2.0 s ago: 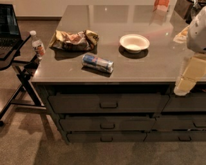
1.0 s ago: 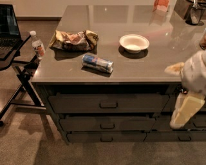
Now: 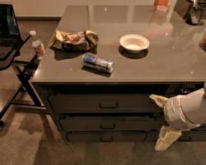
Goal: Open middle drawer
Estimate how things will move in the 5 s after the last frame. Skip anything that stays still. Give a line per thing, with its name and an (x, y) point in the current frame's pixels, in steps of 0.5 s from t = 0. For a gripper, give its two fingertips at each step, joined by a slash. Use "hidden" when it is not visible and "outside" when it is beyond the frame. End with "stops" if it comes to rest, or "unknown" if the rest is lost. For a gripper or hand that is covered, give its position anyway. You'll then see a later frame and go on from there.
robot gripper: (150, 96)/(157, 149) (149, 97)/(155, 150) (145, 104)/(150, 153) (141, 111)/(143, 155) (136, 114)/(136, 155) (132, 114)/(131, 152) (128, 113)/(126, 150) (129, 113)/(126, 147) (130, 113)/(125, 145) (130, 114)/(125, 143) (129, 114)/(124, 141)

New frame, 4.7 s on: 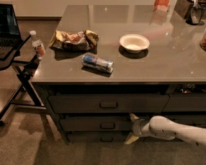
robot gripper: (130, 114)/(125, 143) (128, 115)/(124, 140) (127, 115)/(124, 132) (126, 116)/(125, 125) (126, 117)/(125, 125) (125, 119)/(124, 126) (125, 121)/(124, 127) (125, 122)/(125, 128) (125, 122)/(124, 131) (130, 118)/(125, 145) (131, 118)/(125, 145)

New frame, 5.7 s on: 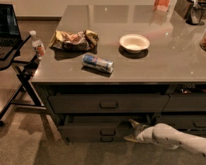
dark gray drawer with metal handle: (107, 127) (107, 130) (107, 134) (107, 133) (107, 132) (107, 131) (107, 133) (107, 135) stops
robot gripper: (129, 120)/(124, 138) (130, 127)/(128, 138) (129, 135)/(128, 146) (129, 135)/(128, 146) (130, 129)/(127, 147) (132, 127)/(129, 149) (133, 134)/(132, 148) (134, 139)/(133, 147) (134, 140)/(133, 147) (134, 140)/(133, 147) (136, 135)/(133, 156)

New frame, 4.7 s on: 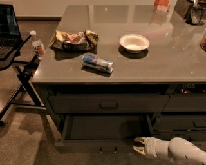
dark gray drawer with metal handle: (107, 135) (107, 135) (107, 135) (107, 135) (107, 135) (107, 137) (108, 140) (108, 141) (108, 141) (107, 140) (107, 138)
robot gripper: (134, 140)/(133, 147) (136, 133)/(133, 160) (135, 132)/(130, 164) (134, 133)/(128, 164) (132, 135)/(127, 157) (132, 142)/(130, 154) (131, 147)/(130, 159) (132, 149)/(131, 161) (132, 150)/(131, 162) (133, 144)/(131, 162) (137, 134)/(133, 164)

